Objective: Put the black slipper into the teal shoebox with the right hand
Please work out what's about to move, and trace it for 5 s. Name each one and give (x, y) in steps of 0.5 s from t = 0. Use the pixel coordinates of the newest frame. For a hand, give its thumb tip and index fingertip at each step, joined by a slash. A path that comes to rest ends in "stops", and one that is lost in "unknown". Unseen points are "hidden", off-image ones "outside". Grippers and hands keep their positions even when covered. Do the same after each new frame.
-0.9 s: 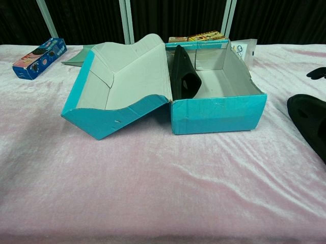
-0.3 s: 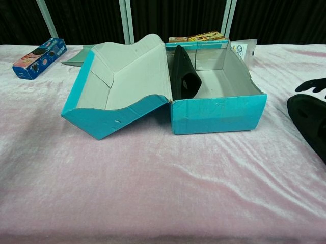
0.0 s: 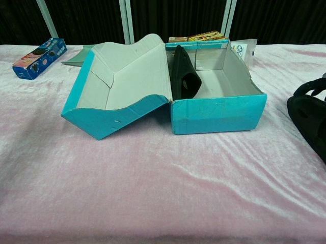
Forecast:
black slipper: (320, 130) (321, 134) (317, 107) (295, 44) (238, 21) (216, 38) (207, 49) (207, 60) (215, 73) (217, 82) (225, 82)
teal shoebox: (166, 88) (166, 88) (166, 88) (166, 88) (166, 88) (166, 89) (168, 91) (169, 91) (171, 92) (173, 94) (174, 94)
black slipper: (184, 78) (184, 78) (184, 78) (184, 78) (184, 78) (185, 78) (187, 82) (188, 83) (192, 84) (194, 86) (196, 85)
right robot hand: (325, 102)/(294, 97) (325, 125)/(306, 103) (325, 89)/(310, 62) (308, 33)/(299, 0) (247, 3)/(238, 0) (226, 17)/(215, 1) (217, 32)/(206, 8) (217, 44)/(205, 17) (225, 58)/(212, 34) (227, 72)/(213, 46) (230, 75)/(213, 33)

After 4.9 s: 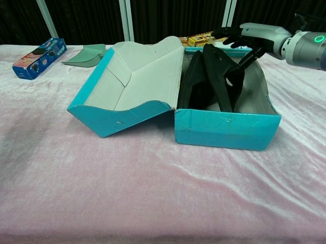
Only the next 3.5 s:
black slipper: (224, 81) (228, 83) (227, 84) (227, 84) (227, 84) (233, 86) (236, 87) (236, 87)
black slipper: (196, 85) (197, 85) (197, 85) (197, 85) (197, 85) (200, 85) (203, 87) (203, 87)
right robot hand: (228, 75)/(211, 35) (238, 74)/(222, 28) (248, 55)/(223, 43) (245, 51)/(214, 62) (238, 62)/(214, 69) (247, 72)/(222, 72) (250, 85)/(226, 51) (325, 89)/(306, 61)

